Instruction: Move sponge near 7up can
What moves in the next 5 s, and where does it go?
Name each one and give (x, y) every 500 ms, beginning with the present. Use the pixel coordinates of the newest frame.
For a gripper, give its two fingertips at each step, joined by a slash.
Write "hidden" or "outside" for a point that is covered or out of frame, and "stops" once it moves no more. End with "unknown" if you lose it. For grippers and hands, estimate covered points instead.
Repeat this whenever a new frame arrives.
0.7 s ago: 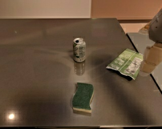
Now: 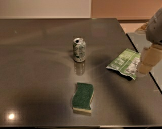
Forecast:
green and yellow sponge: (83, 98) (83, 98) (83, 98) (83, 98) (83, 98) (83, 98) (82, 95) (83, 90) (85, 78) (87, 69) (88, 64)
robot gripper: (135, 32)/(139, 76) (121, 43)/(125, 87) (106, 54)/(112, 98) (97, 64)/(102, 108) (91, 69)/(96, 113) (86, 74)/(90, 115) (84, 77)/(87, 110) (85, 75)/(87, 102) (87, 66)/(88, 89) (89, 58)/(89, 79) (91, 55)/(90, 74)

